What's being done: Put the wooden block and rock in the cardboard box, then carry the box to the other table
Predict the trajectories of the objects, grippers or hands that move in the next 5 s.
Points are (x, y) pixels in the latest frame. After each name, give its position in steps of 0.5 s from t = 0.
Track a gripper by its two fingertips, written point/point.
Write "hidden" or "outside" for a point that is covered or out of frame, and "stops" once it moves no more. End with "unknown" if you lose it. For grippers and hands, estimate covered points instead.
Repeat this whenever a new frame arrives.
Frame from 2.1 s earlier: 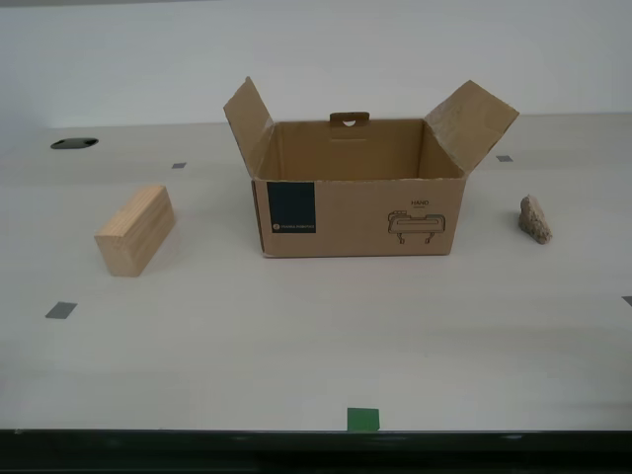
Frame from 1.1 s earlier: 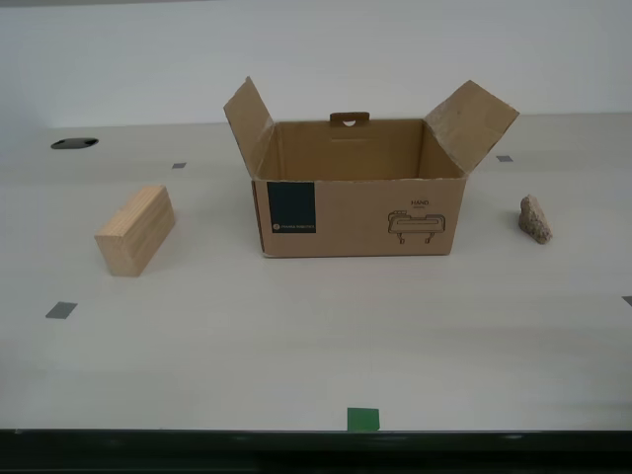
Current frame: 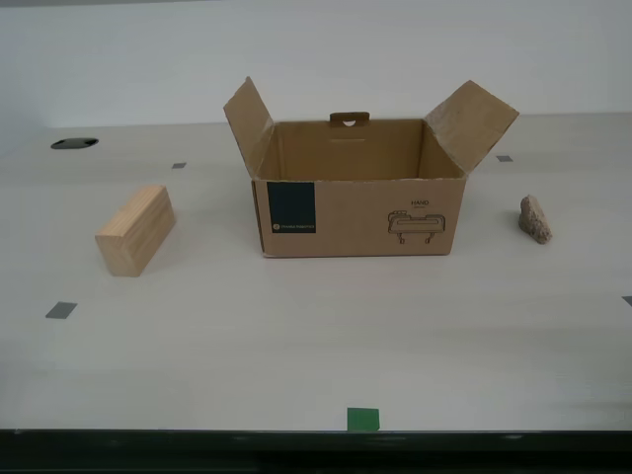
left gripper: outside outside outside outside outside outside (14, 24)/(85, 5) (36, 65)/(103, 48) (71, 130)/(133, 117) (71, 145)/(134, 130) (71, 156)/(134, 141)
right gripper: outside outside outside outside outside outside outside outside (601, 35)/(630, 39) (573, 77)/(621, 82) (547, 123)/(607, 127)

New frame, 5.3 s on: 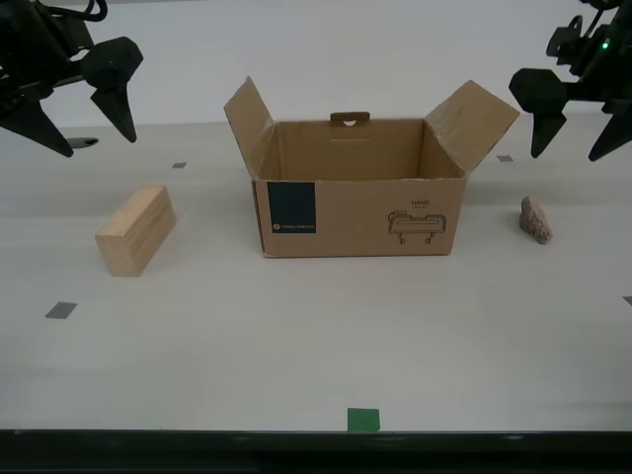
left gripper: (71, 156)/(134, 141) (74, 153)/(136, 139) (76, 151)/(137, 136) (78, 158)/(140, 144) (98, 199)/(157, 189) (109, 222)/(169, 216) (112, 229)/(173, 227) (116, 232)/(178, 233) (112, 237)/(178, 238) stops
right gripper: (534, 156)/(591, 160) (525, 186)/(574, 188) (515, 211)/(562, 212) (512, 220)/(558, 221) (512, 221)/(557, 222) (512, 221)/(556, 222) (512, 221)/(556, 222) (510, 219)/(554, 220) (509, 218)/(553, 219) (508, 218)/(552, 219) (514, 224)/(551, 223)

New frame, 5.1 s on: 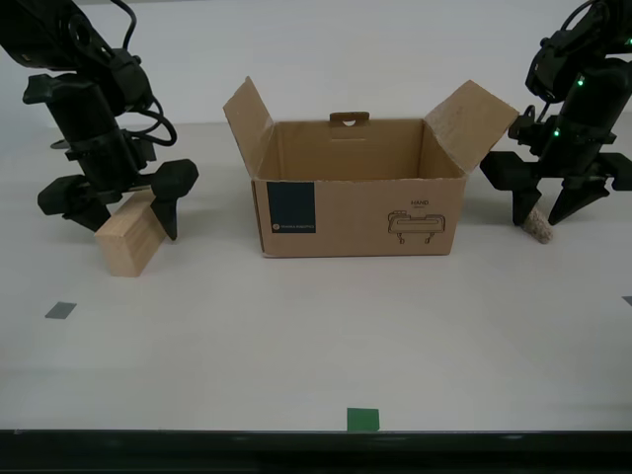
wooden block: (135, 229) (136, 229) (138, 228) (134, 192) (129, 113) (156, 41) (241, 10) (279, 5) (306, 26) (323, 73) (329, 92)
small brown rock: (535, 221) (543, 221) (541, 221) (550, 193) (581, 107) (600, 36) (564, 7) hidden (457, 1) (435, 50) (418, 87)
left gripper: (114, 239)/(175, 239) (119, 236)/(162, 239) (121, 236)/(164, 238) (117, 196)/(162, 200) (110, 117)/(160, 122) (117, 51)/(172, 57) outside outside (301, 32)/(344, 30) (313, 78)/(351, 77) (319, 100)/(356, 98)
right gripper: (516, 225)/(551, 224) (524, 225)/(550, 221) (523, 226)/(548, 222) (530, 198)/(558, 195) (557, 109)/(589, 108) (579, 40)/(613, 40) outside outside outside (403, 65)/(425, 72) (397, 77)/(418, 84)

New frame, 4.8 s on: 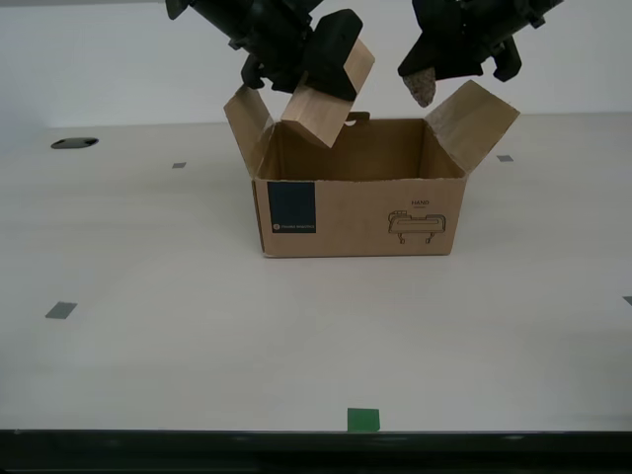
left gripper: (318, 101)/(354, 99) (321, 100)/(357, 98) (319, 100)/(355, 98) (319, 101)/(357, 97) (322, 101)/(364, 94) (324, 95)/(369, 82) (318, 57)/(365, 43) (301, 4)/(348, 0) outside outside (205, 58)/(254, 29)
right gripper: (399, 73)/(420, 80) (394, 84)/(415, 91) (394, 82)/(415, 90) (394, 82)/(415, 90) (387, 78)/(418, 93) (383, 67)/(423, 90) (388, 40)/(430, 68) outside outside outside (529, 28)/(583, 45)

